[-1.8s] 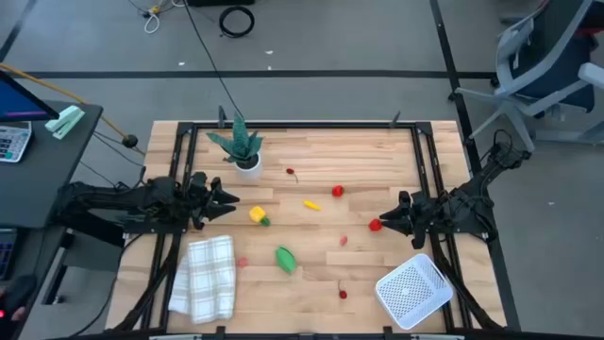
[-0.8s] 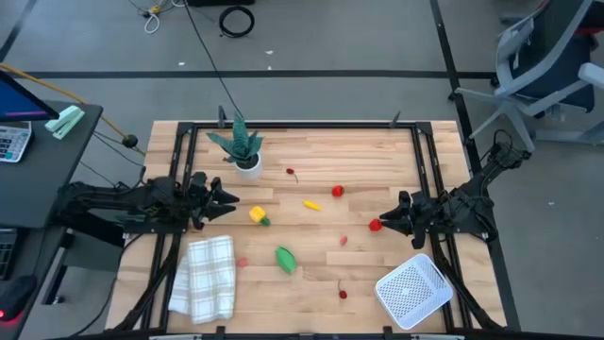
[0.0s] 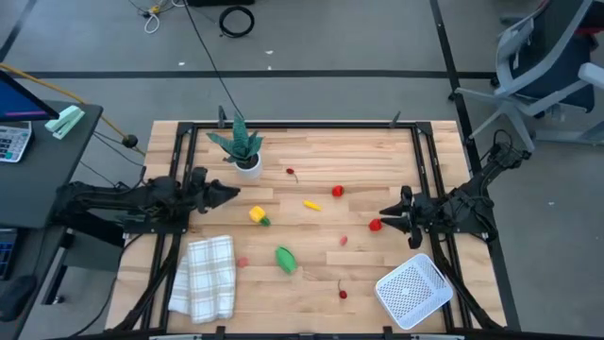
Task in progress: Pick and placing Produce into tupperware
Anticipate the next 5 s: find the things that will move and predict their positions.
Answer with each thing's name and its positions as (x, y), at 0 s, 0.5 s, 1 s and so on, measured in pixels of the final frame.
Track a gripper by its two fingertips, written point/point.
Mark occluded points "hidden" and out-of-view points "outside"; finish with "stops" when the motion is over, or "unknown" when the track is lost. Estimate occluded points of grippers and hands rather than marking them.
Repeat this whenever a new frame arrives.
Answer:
robot's left gripper: (241, 190)/(239, 193) (242, 178)/(239, 179) (234, 158)/(231, 164) (262, 191)/(262, 200) (280, 230)/(277, 240) (289, 243)/(284, 255) (288, 248)/(280, 260) (284, 251)/(276, 262) (271, 237)/(265, 249) (285, 249)/(277, 260) (288, 260)/(278, 270)
robot's right gripper: (380, 220)/(379, 213) (384, 195)/(383, 193) (385, 191)/(383, 189) (390, 189)/(387, 187) (394, 177)/(390, 175) (367, 185)/(373, 175) (338, 220)/(346, 208) (335, 237)/(344, 226) (311, 257)/(319, 245) (328, 243)/(338, 233) (333, 239)/(343, 229)

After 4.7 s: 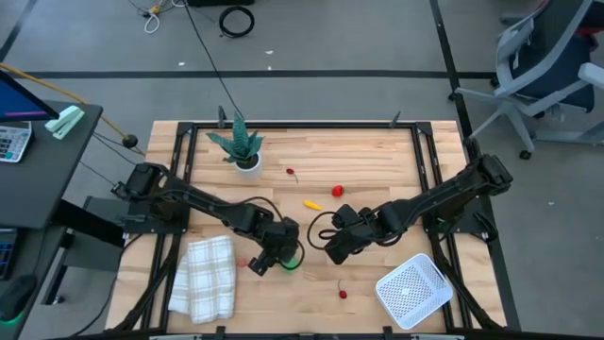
robot's left gripper: (289, 253)/(280, 264) (291, 258)/(280, 269) (287, 242)/(278, 256) (283, 240)/(278, 257) (291, 260)/(277, 273) (293, 266)/(278, 274) (295, 270)/(280, 277) (296, 273)/(280, 281) (296, 271)/(283, 281) stops
robot's right gripper: (331, 242)/(341, 232) (334, 239)/(344, 228) (337, 238)/(347, 227) (338, 239)/(346, 226) (360, 232)/(366, 217) (360, 229)/(368, 215) stops

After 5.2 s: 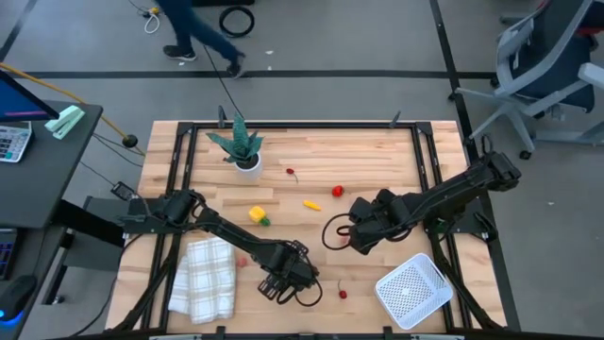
green toy corn in husk: hidden hidden hidden (399, 245) (404, 273) (397, 285) (402, 289) (408, 293) (416, 297) stops
robot's left gripper: (292, 269)/(284, 281) (312, 262)/(305, 275) (368, 226)/(364, 242) (404, 237)/(404, 254) (413, 268)/(410, 285) (405, 279)/(401, 295) (399, 282)/(395, 298) (397, 277)/(393, 296) (407, 264)/(403, 284) (377, 218)/(377, 232) (337, 187)/(338, 189)
robot's right gripper: (359, 226)/(367, 213) (373, 191)/(382, 183) (397, 159)/(405, 152) (403, 153)/(412, 146) (406, 151)/(415, 143) (406, 153)/(415, 145) (406, 154)/(415, 146) (406, 156)/(414, 148) (405, 161)/(413, 153) (409, 201)/(412, 191) (414, 244)/(410, 232)

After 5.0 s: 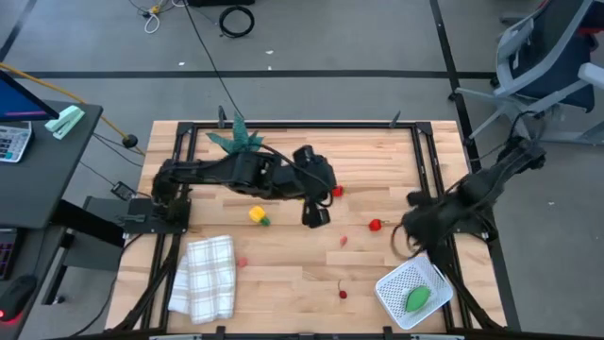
red toy strawberry: (376, 225) hidden hidden hidden hidden (373, 218) (385, 233) (414, 273) hidden hidden hidden
robot's left gripper: (336, 186)/(336, 188) (311, 184)/(312, 187) (308, 194)/(308, 194) (306, 188)/(307, 190) (308, 188)/(308, 190) (314, 187)/(314, 189) (315, 187)/(315, 188) (316, 173)/(317, 175) (315, 159)/(316, 161) (315, 157)/(316, 159) (309, 145)/(312, 152)
robot's right gripper: (414, 246)/(409, 234) (403, 259)/(395, 243) (390, 234)/(386, 218) (388, 228)/(384, 214) (383, 224)/(381, 215) (382, 215)/(382, 214) (393, 231)/(393, 231) (427, 276)/(427, 276) (416, 286)/(416, 286) (403, 281)/(403, 280) (404, 290)/(406, 281)

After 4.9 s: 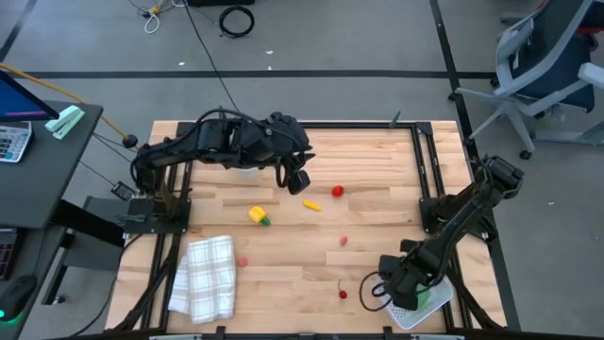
red toy strawberry: (338, 191) (338, 191) (338, 191) (338, 191) (338, 191) (338, 191) (338, 191) (337, 191) (340, 196) (361, 223) hidden
robot's left gripper: (312, 148)/(314, 154) (318, 152)/(319, 163) (321, 173)/(321, 183) stops
robot's right gripper: (402, 285)/(403, 277) (392, 273)/(394, 264) (373, 205)/(377, 197) (361, 193)/(367, 186) (349, 200)/(356, 190) (343, 199)/(350, 189) (342, 199)/(347, 189) (342, 196)/(345, 191) (344, 196)/(344, 195) (353, 211)/(353, 211) (429, 269)/(429, 269)

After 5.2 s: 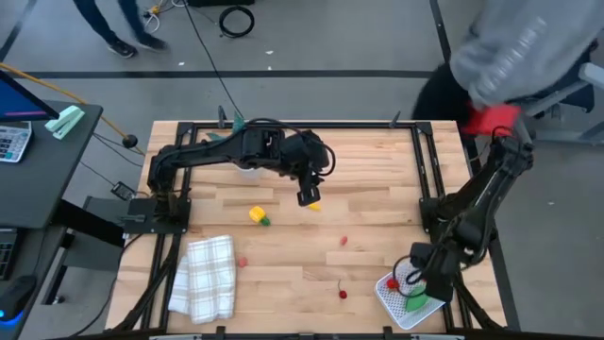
robot's left gripper: (321, 171)/(323, 180) (325, 168)/(328, 178) (325, 169)/(327, 178) (325, 168)/(327, 178) (298, 168)/(303, 178) (294, 158)/(292, 171) (280, 191)/(277, 201) (287, 200)/(284, 210) stops
robot's right gripper: (437, 279)/(437, 279) (424, 280)/(424, 280) (415, 283)/(417, 275) (400, 268)/(405, 260) (365, 230)/(369, 221) (350, 210)/(356, 204) (349, 232)/(352, 223) (348, 245)/(351, 235) (345, 247)/(346, 237) (341, 246)/(342, 236) (338, 247)/(339, 237)

